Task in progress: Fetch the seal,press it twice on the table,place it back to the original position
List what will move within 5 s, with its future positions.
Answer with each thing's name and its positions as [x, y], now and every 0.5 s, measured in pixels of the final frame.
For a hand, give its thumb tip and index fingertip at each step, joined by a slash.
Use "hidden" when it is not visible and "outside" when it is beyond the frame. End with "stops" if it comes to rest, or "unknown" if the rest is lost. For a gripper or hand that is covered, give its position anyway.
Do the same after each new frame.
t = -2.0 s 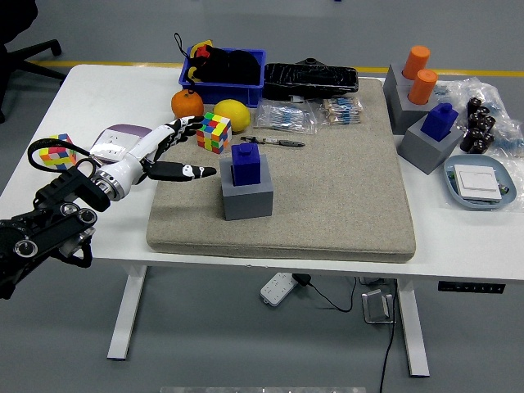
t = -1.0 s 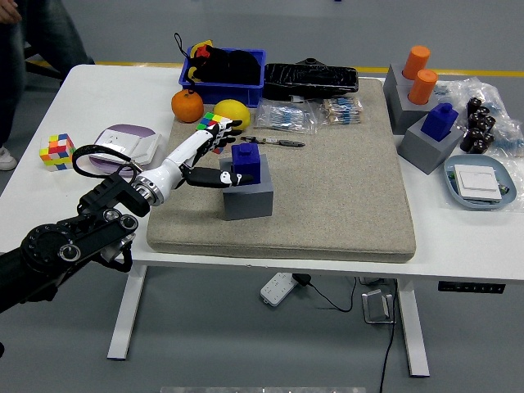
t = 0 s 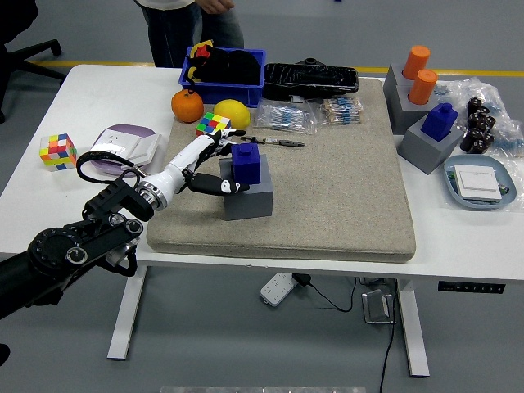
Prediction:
blue block seal: [246, 165] [246, 165] [245, 163] [242, 156] [230, 135] [176, 145] [176, 185] [179, 187] [177, 188] [178, 190] [181, 190]
white and black robot hand: [248, 187]/[245, 133] [248, 183]/[245, 133] [245, 177]/[246, 136] [242, 168]/[241, 132] [229, 147]/[224, 111] [177, 156]/[167, 122] [178, 193]/[166, 162] [182, 196]/[169, 166] [180, 197]/[165, 168] [182, 202]/[167, 172] [185, 202]/[170, 172]

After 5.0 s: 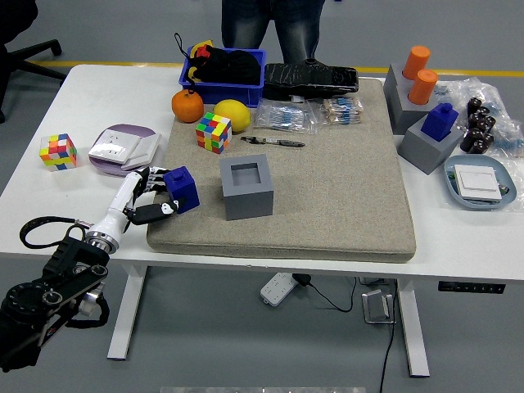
blue block seal: [181, 190] [189, 143] [232, 145] [242, 156] [247, 161] stops
white and black robot hand: [185, 202]/[170, 172] [190, 156]/[179, 123] [230, 158]/[226, 121] [241, 169]/[237, 132] [246, 174]/[243, 138] [247, 175]/[244, 139] [247, 175]/[244, 139] [247, 181]/[247, 134] [247, 177]/[243, 122] [232, 153]/[216, 104] [190, 130]/[168, 89]

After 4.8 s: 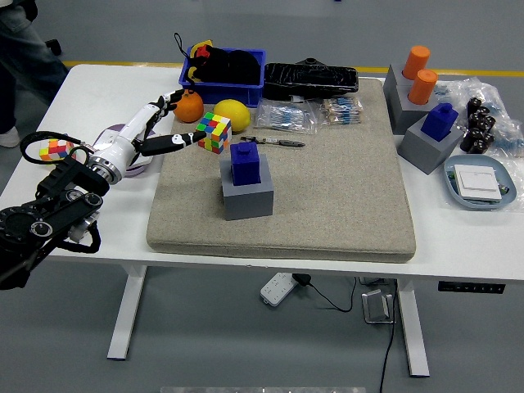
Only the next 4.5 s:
white and black robot hand: [206, 134]/[187, 92] [166, 123]/[139, 84] [133, 113]/[99, 76] [132, 114]/[97, 76] [132, 115]/[98, 77] stops

